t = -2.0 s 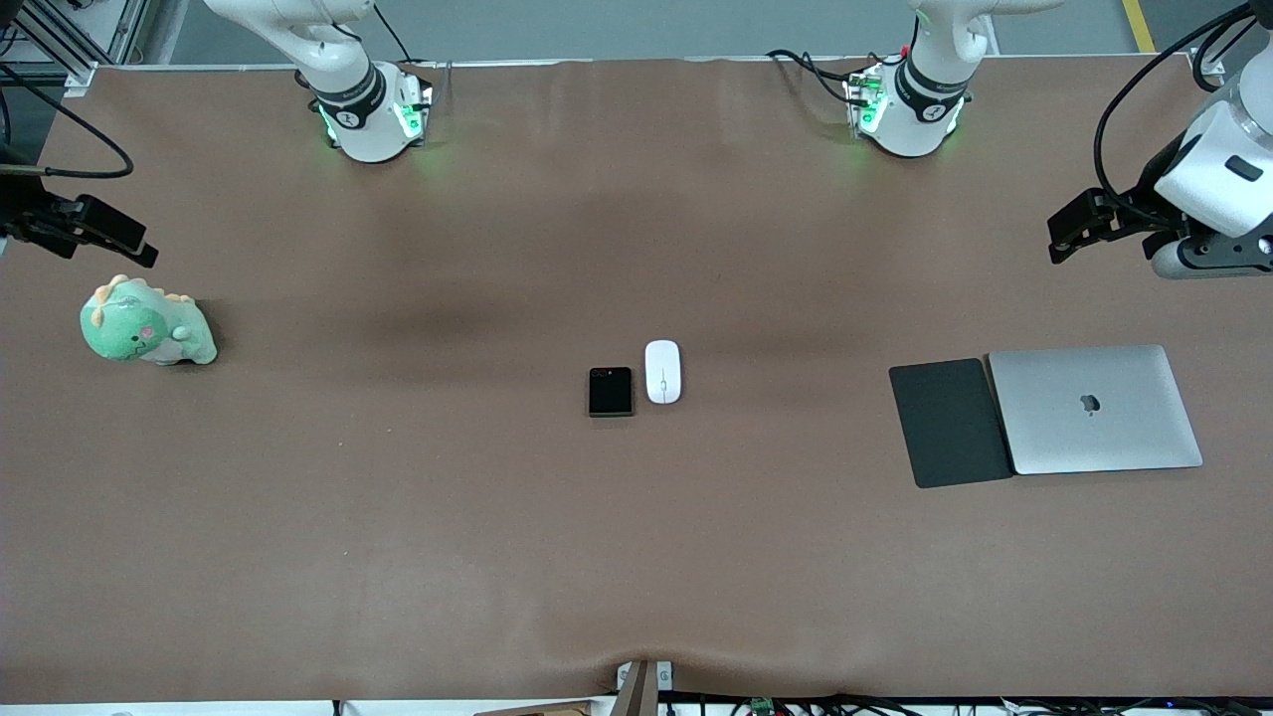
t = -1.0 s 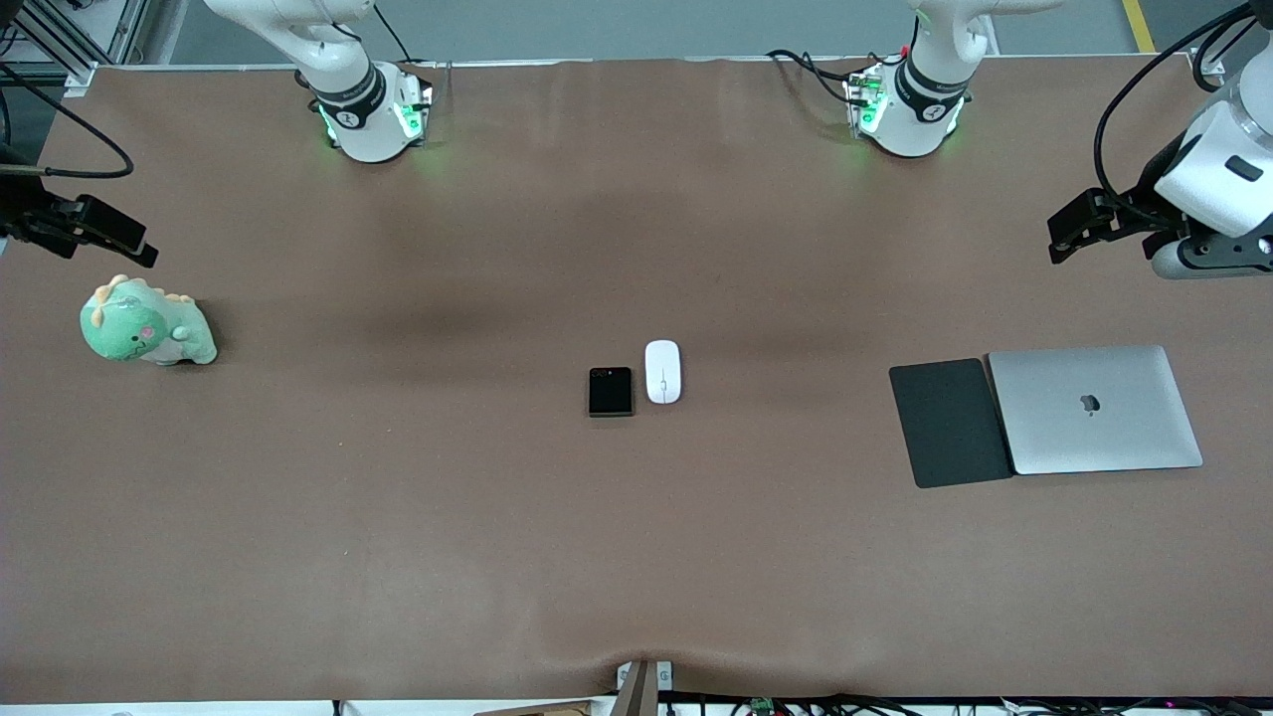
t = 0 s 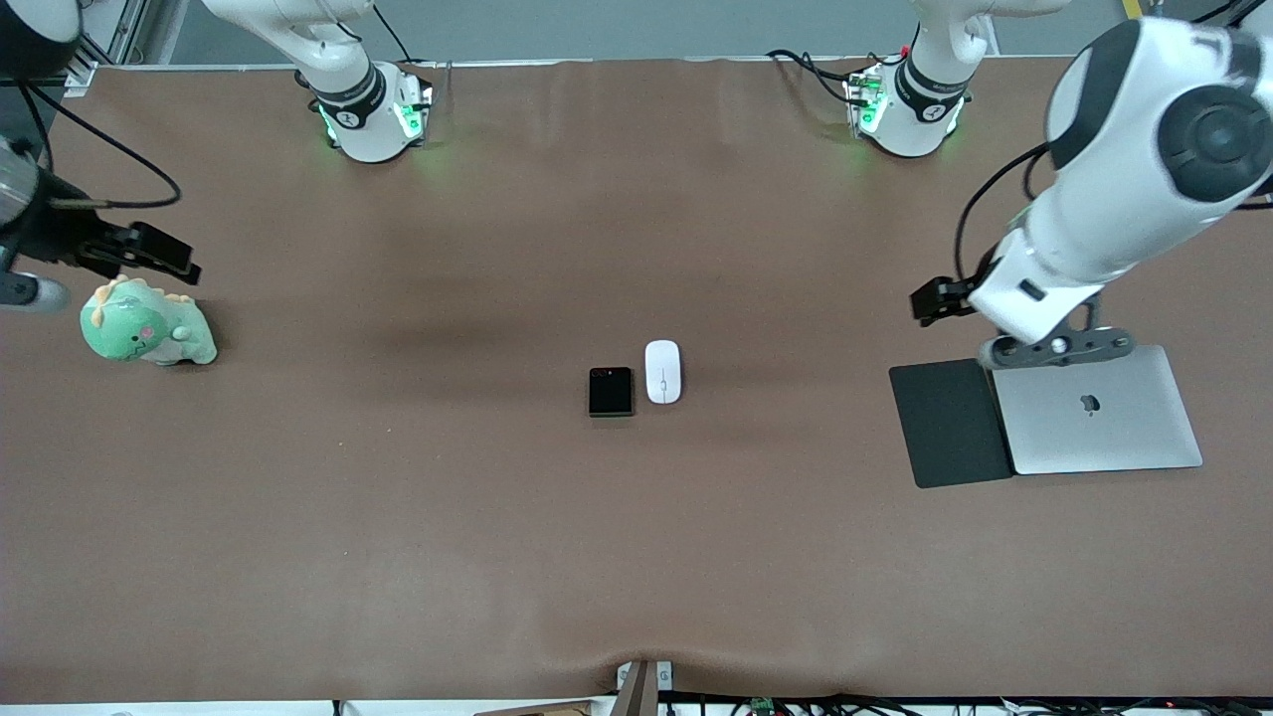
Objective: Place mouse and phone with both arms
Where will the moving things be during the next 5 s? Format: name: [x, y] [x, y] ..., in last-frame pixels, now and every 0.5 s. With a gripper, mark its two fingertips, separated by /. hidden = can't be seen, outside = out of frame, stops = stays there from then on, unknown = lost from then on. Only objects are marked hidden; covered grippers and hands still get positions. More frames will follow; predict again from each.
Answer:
robot's left gripper: [925, 320]/[1000, 313] [818, 352]/[883, 340] [713, 368]/[771, 355] [665, 367]/[720, 360] [645, 367]/[696, 363] [643, 371]/[691, 367] [644, 372]/[691, 368] [642, 374]/[687, 370] [646, 373]/[679, 371] [649, 387]/[682, 384] [708, 402]/[744, 398]
robot's right gripper: [124, 274]/[197, 278] [146, 302]/[218, 305] [143, 302]/[213, 311] [165, 322]/[232, 334] [232, 402]/[296, 410] [276, 425]/[337, 427] [295, 400]/[354, 393] [326, 399]/[375, 398] [351, 404]/[400, 401] [396, 403]/[448, 398] [454, 380]/[508, 374]

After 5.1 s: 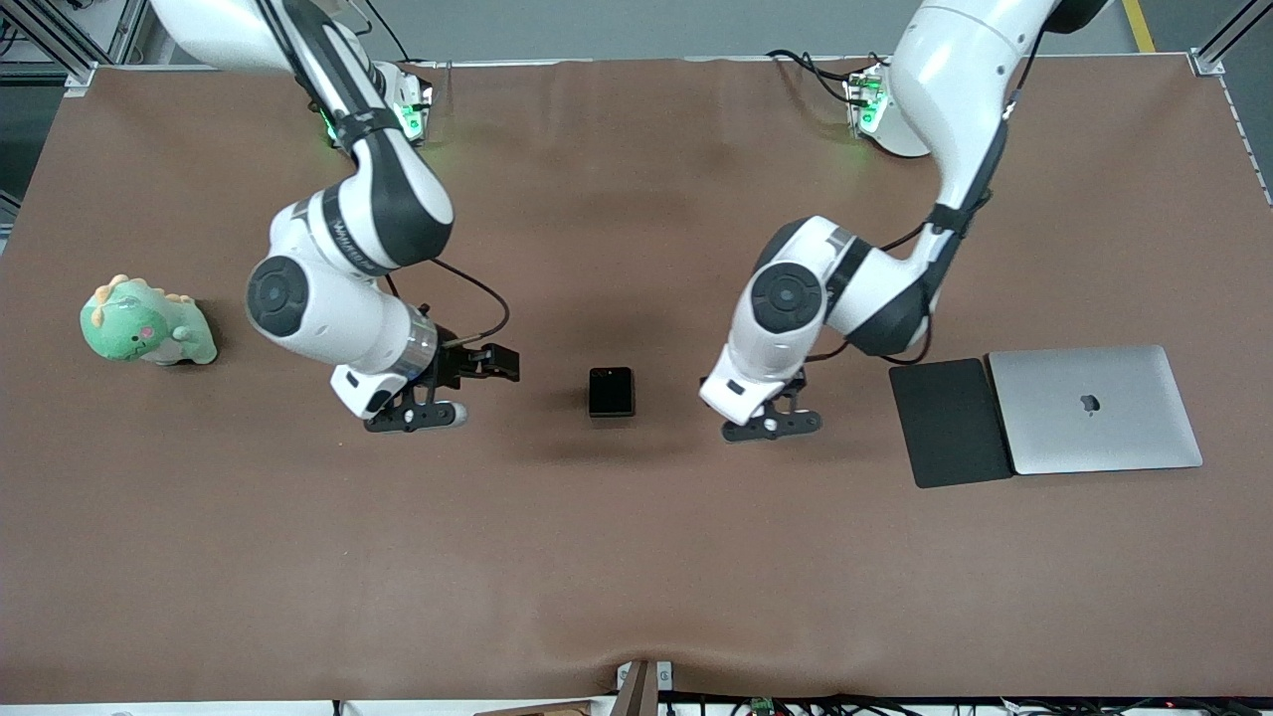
white computer mouse: hidden [873, 422] [912, 426] [951, 430] stops
small black phone: [611, 392] [611, 392] [611, 392] [611, 392] hidden hidden hidden hidden hidden [346, 412] [304, 384]
robot's left gripper: [724, 405]/[761, 401] [816, 419]/[854, 415] [896, 429]/[933, 427] [933, 433]/[969, 431] [944, 436]/[978, 434] [944, 439]/[978, 437] [941, 436]/[975, 434] [937, 433]/[972, 431] [930, 439]/[983, 438] [964, 439]/[1026, 437] [1002, 418]/[1074, 416]
robot's right gripper: [461, 382]/[516, 374] [547, 379]/[602, 376] [554, 399]/[608, 400] [571, 408]/[625, 406] [587, 408]/[638, 407] [586, 410]/[637, 410] [588, 408]/[639, 409] [583, 411]/[625, 415] [484, 438]/[531, 447] [321, 432]/[368, 440] [275, 401]/[317, 406]

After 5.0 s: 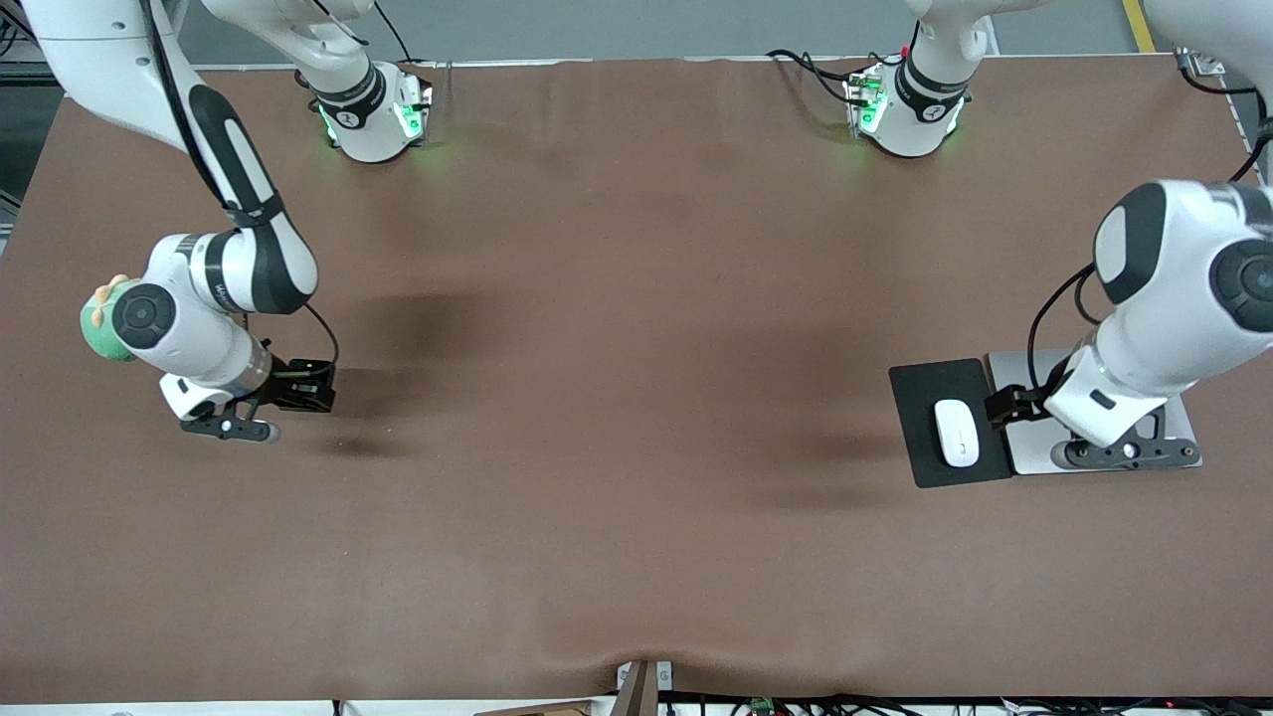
small black phone: [308, 386] [252, 368] stops
robot's left gripper: [999, 422]/[1070, 420] [1031, 359]/[1110, 355] [1051, 297]/[1137, 291] [1056, 270]/[1143, 265] [1051, 259]/[1138, 253] [1047, 251]/[1134, 246] [1049, 244]/[1137, 239] [1051, 242]/[1139, 237] [1054, 241]/[1143, 236] stops
robot's right gripper: [280, 402]/[323, 407] [222, 384]/[264, 387] [219, 382]/[260, 384] [211, 382]/[259, 385] [194, 402]/[248, 403] [175, 370]/[236, 375] [98, 305]/[172, 312] [74, 254]/[147, 265] [63, 238]/[137, 248] [55, 230]/[130, 240] [57, 227]/[132, 237]

